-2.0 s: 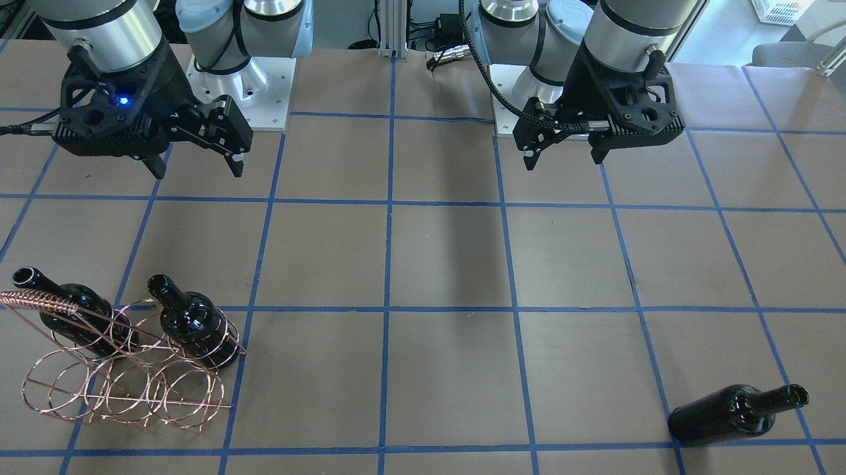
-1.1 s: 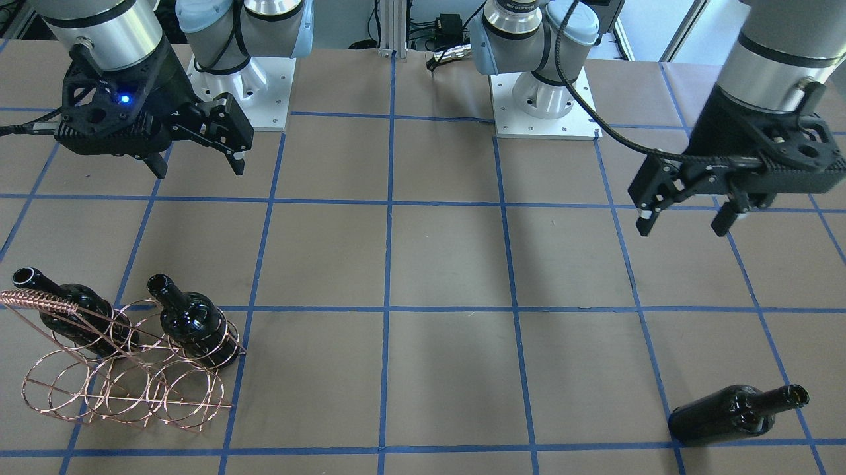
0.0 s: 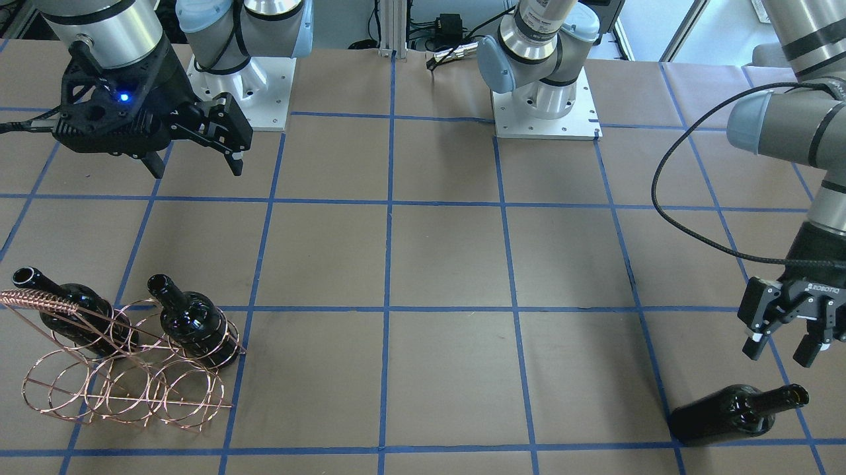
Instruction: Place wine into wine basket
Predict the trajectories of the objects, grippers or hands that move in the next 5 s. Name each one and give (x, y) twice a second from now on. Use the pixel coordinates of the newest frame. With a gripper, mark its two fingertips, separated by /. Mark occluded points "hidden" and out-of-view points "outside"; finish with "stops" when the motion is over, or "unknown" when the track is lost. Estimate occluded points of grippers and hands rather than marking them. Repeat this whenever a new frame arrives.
dark wine bottle: (731, 413) (731, 413) (731, 413) (724, 409) (689, 389) (654, 369) (588, 328) (485, 246) (448, 256) (413, 266) (407, 277)
robot's left gripper: (799, 362)/(752, 355) (803, 398)/(757, 392) (806, 410)/(762, 405) (797, 414)/(770, 411) (800, 415)/(777, 411) (758, 390)/(732, 387) (606, 320)/(582, 321) (501, 256)/(479, 257) (458, 250)/(436, 251) (425, 268)/(402, 268) (408, 274)/(385, 272)

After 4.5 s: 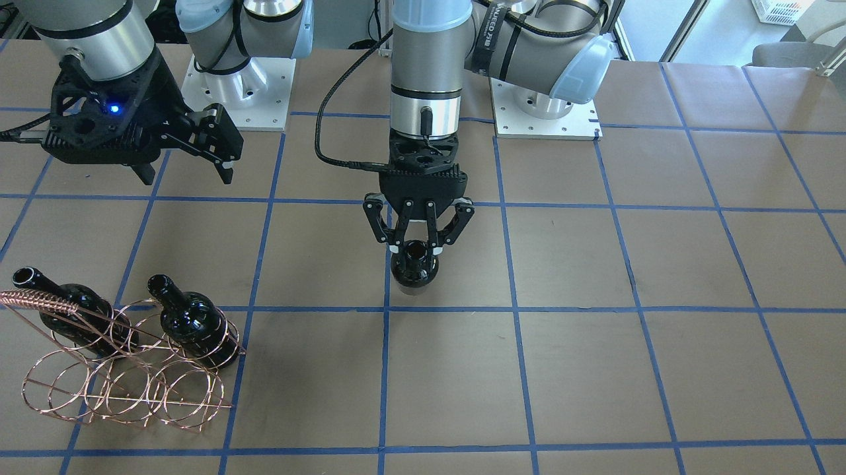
dark wine bottle: (414, 265) (407, 276) (401, 286) (399, 289) (400, 283) (402, 278) stops
robot's left gripper: (428, 268)/(406, 268) (408, 273)/(385, 272) (405, 282)/(382, 280) (406, 278)/(385, 276) (406, 275)/(385, 273) (405, 273)/(384, 271) (419, 269)/(372, 265) (426, 260)/(367, 254) (469, 231)/(404, 225) (549, 210)/(484, 205) (594, 182)/(532, 180)
robot's right gripper: (232, 179)/(161, 180) (228, 180)/(156, 180) (228, 180)/(156, 181) (229, 181)/(158, 181) (229, 180)/(158, 181) (229, 180)/(158, 181) (229, 179)/(158, 180) (218, 178)/(145, 177) (213, 176)/(138, 174) (230, 175)/(154, 177) (319, 189)/(248, 192)

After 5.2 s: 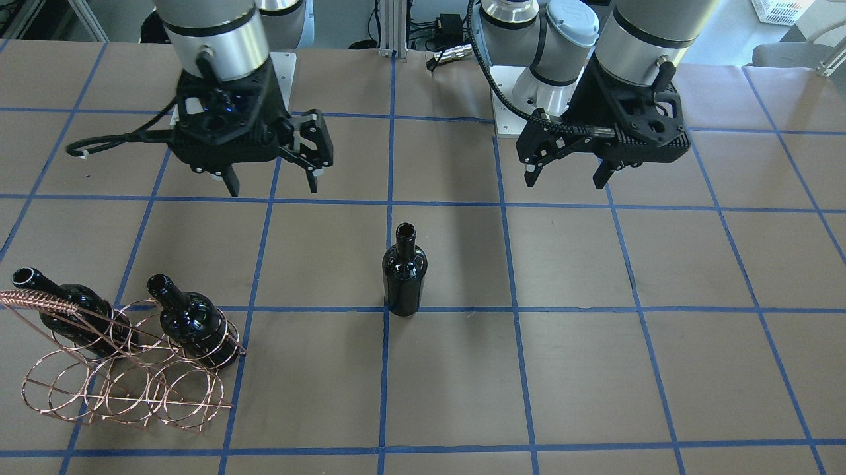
dark wine bottle: (404, 274) (404, 274) (404, 274) (401, 272) (393, 266) (365, 246) (279, 190) (201, 152) (142, 159) (113, 188) (101, 232)
robot's left gripper: (600, 177)/(539, 175) (610, 173)/(548, 171) stops
robot's right gripper: (346, 198)/(277, 201) (424, 242)/(362, 239) (436, 251)/(382, 246) (429, 247)/(388, 243) (418, 247)/(398, 246) (383, 217)/(361, 217) (283, 135)/(257, 136) (193, 90)/(164, 93) (124, 95)/(94, 101) (102, 145)/(74, 154) (85, 191)/(57, 202)

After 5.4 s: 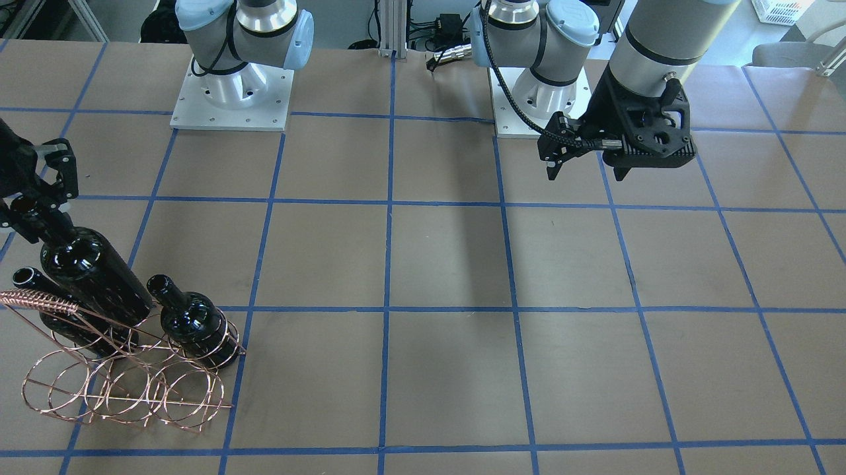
dark wine bottle: (91, 269) (94, 281) (97, 292) (100, 302) (103, 307) (107, 310) (112, 314) (117, 317) (124, 321) (130, 325) (132, 328)
robot's right gripper: (74, 224)/(44, 235) (70, 245)/(40, 257) (79, 255)/(51, 268) (81, 261)/(54, 275) (86, 269)/(59, 283) (92, 282)/(66, 296) (99, 288)/(74, 302) (108, 291)/(84, 305) (112, 296)/(89, 310) (117, 298)/(93, 312) (115, 243)/(49, 273)

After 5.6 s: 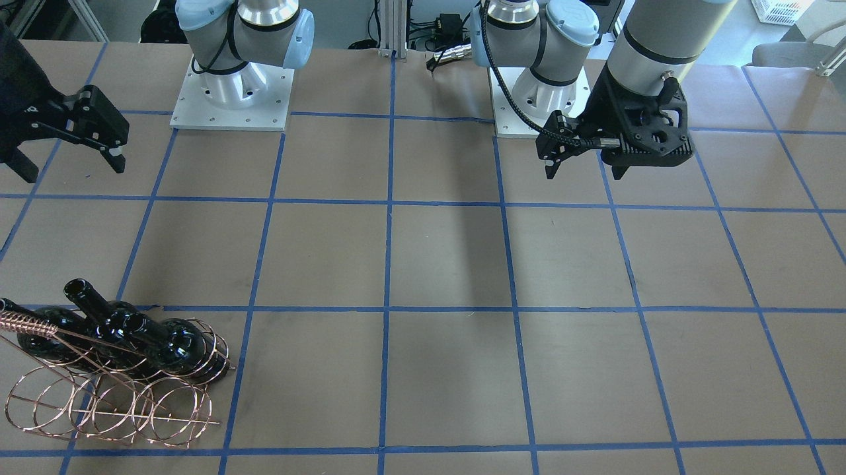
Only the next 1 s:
robot's right gripper: (125, 170)/(44, 179) (175, 141)/(103, 138) (207, 138)/(136, 135)

